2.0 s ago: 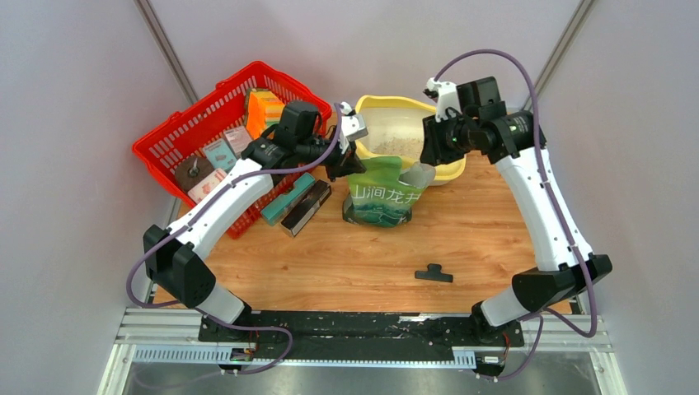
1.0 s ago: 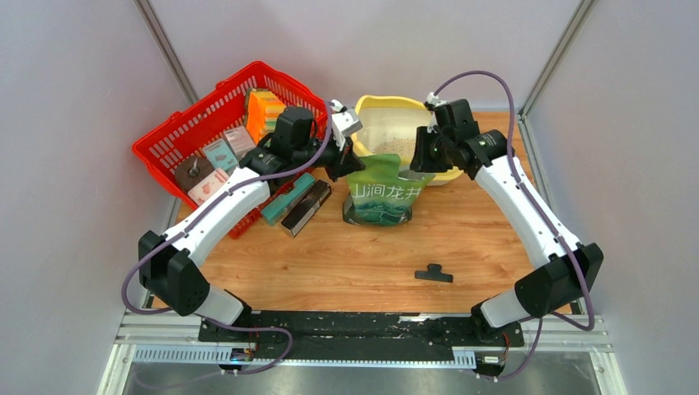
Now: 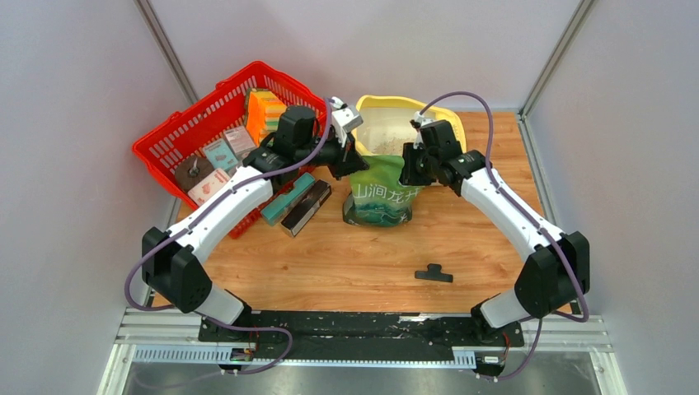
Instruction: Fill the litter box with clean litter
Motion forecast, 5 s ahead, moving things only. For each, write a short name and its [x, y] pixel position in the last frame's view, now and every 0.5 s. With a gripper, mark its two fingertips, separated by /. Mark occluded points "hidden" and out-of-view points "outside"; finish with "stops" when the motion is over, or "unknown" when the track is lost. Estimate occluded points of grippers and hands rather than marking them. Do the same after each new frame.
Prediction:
green litter bag: [380, 191] [377, 193] [370, 199] [362, 204] [363, 201] [363, 198] [363, 192] stops
clear plastic scoop: [395, 187] [396, 183] [400, 179] [402, 177] [405, 174] [410, 173] [413, 159] [414, 153] [419, 138] [422, 122] [420, 119]
robot's left gripper: [371, 166]/[371, 166] [372, 165]/[372, 165] [357, 177]/[357, 177] [347, 180]/[347, 180] [347, 172]/[347, 172] [351, 164]/[351, 164] [350, 153]/[350, 153] [353, 146]/[353, 146] [357, 136]/[357, 136] [359, 132]/[359, 132] [352, 141]/[352, 141]
robot's right gripper: [396, 182]/[403, 182] [391, 179]/[395, 180] [408, 167]/[409, 170] [420, 161]/[420, 166] [423, 164]/[423, 168] [427, 162]/[427, 167] [436, 148]/[436, 152] [436, 144]/[436, 148] [444, 126]/[443, 132] [447, 114]/[447, 118] [444, 119]/[446, 123]

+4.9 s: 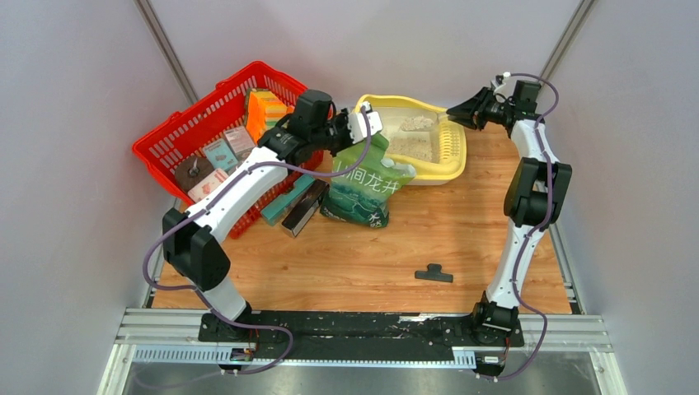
green litter bag: [365, 184] [363, 194] [363, 195] [360, 200] [358, 205] [357, 206] [357, 206] [356, 203] [357, 202] stops
clear plastic scoop: [424, 121] [408, 115] [421, 117] [423, 107] [419, 138] [413, 184] [409, 191] [395, 179] [387, 181] [390, 185] [383, 191]
robot's left gripper: [357, 135]/[357, 135] [348, 155]/[348, 155] [348, 158]/[348, 158] [346, 161]/[346, 161] [338, 180]/[338, 180] [338, 180]/[338, 180] [339, 180]/[339, 180] [339, 178]/[339, 178] [339, 177]/[339, 177] [348, 178]/[348, 178] [350, 172]/[350, 172]
robot's right gripper: [448, 112]/[449, 116] [429, 105]/[432, 108] [437, 106]/[441, 109] [438, 102]/[443, 103] [439, 124]/[444, 123] [430, 176]/[433, 173] [421, 181]/[425, 177] [402, 168]/[407, 166] [388, 173]/[395, 171] [397, 175]/[404, 173] [388, 182]/[395, 180]

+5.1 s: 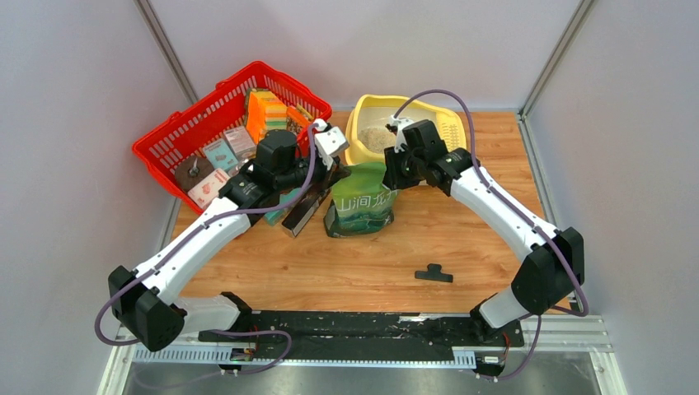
clear plastic scoop: [382, 192] [385, 190] [388, 187] [398, 183] [404, 180] [407, 180] [413, 181] [417, 182] stops
robot's right gripper: [387, 184]/[393, 183] [385, 187]/[390, 187] [394, 182]/[397, 184] [411, 173]/[413, 176] [418, 171]/[419, 174] [426, 166]/[426, 170] [432, 169]/[432, 173] [446, 170]/[445, 174] stops

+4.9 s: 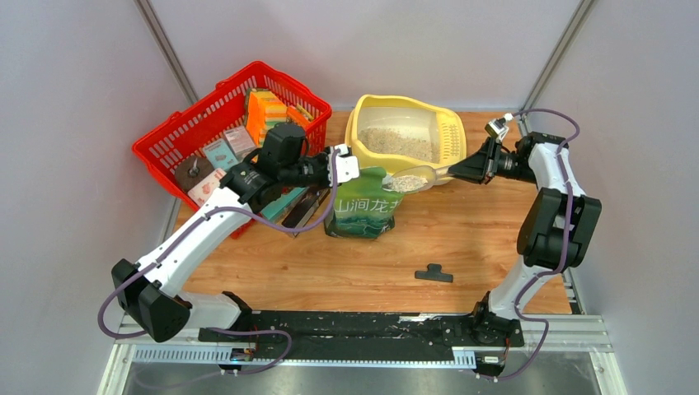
green litter bag: [364, 203] [364, 201] [365, 192] [366, 185] [366, 182] [366, 183] [366, 188] [367, 196] [366, 198] stops
clear plastic scoop: [421, 178] [421, 177] [424, 164] [424, 152] [424, 146] [423, 138] [422, 129] [424, 124] [423, 130] [422, 135] [414, 181]
robot's left gripper: [349, 174]/[349, 174] [350, 172]/[350, 172] [357, 151]/[357, 151] [360, 139]/[360, 139] [364, 137]/[364, 137] [364, 138]/[364, 138] [360, 147]/[360, 147] [354, 168]/[354, 168] [350, 176]/[350, 176] [350, 173]/[350, 173] [348, 169]/[348, 169]
robot's right gripper: [449, 170]/[448, 171] [448, 168]/[448, 170] [449, 157]/[448, 159] [448, 142]/[447, 144] [445, 140]/[444, 143] [444, 132]/[444, 136] [447, 120]/[447, 124] [450, 106]/[454, 108] [440, 108]/[446, 108] [450, 105]/[455, 102] [431, 174]/[434, 171]

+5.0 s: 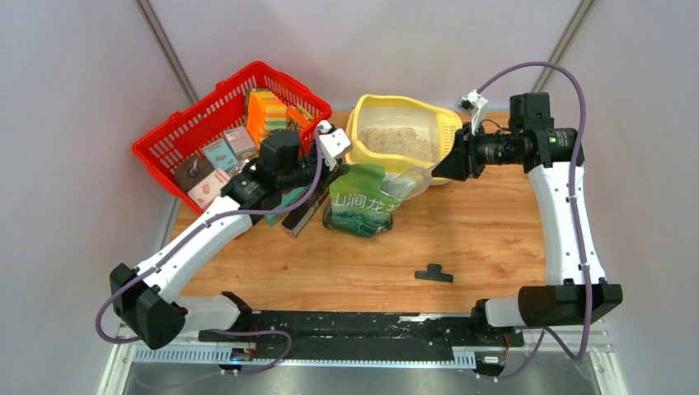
clear plastic scoop: [414, 181] [400, 180] [393, 181] [382, 189] [378, 187] [395, 176] [401, 175] [406, 176] [410, 175] [413, 172] [417, 163]
robot's right gripper: [432, 173]/[436, 170] [406, 172]/[409, 168] [397, 174]/[403, 173] [384, 186]/[390, 185] [383, 180]/[388, 181] [398, 166]/[400, 169] [412, 162]/[412, 166] [425, 164]/[425, 168] [430, 163]/[429, 167] [436, 160]/[435, 165] [443, 152]/[442, 156]

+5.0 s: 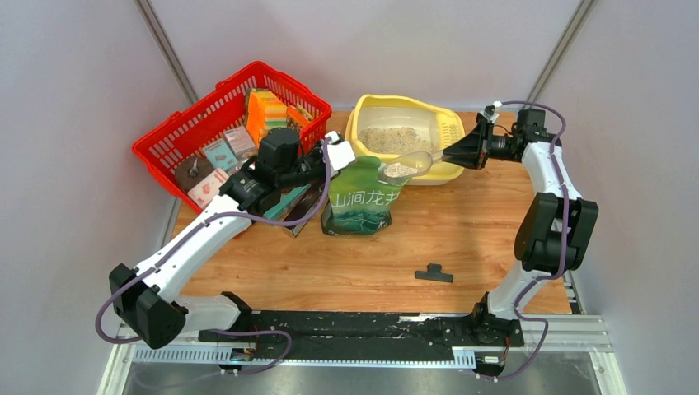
clear plastic scoop: [417, 163] [421, 150] [432, 127] [442, 117] [451, 114] [457, 112] [458, 109] [430, 145] [412, 164] [399, 175] [394, 180]
robot's right gripper: [444, 152]/[443, 156] [446, 136]/[445, 140] [457, 118]/[456, 123] [471, 100]/[471, 104] [477, 106]/[479, 110] [479, 104]/[482, 107] [476, 99]/[480, 101] [447, 127]/[451, 123] [423, 167]/[425, 162] [400, 175]/[404, 172] [386, 184]/[392, 182]

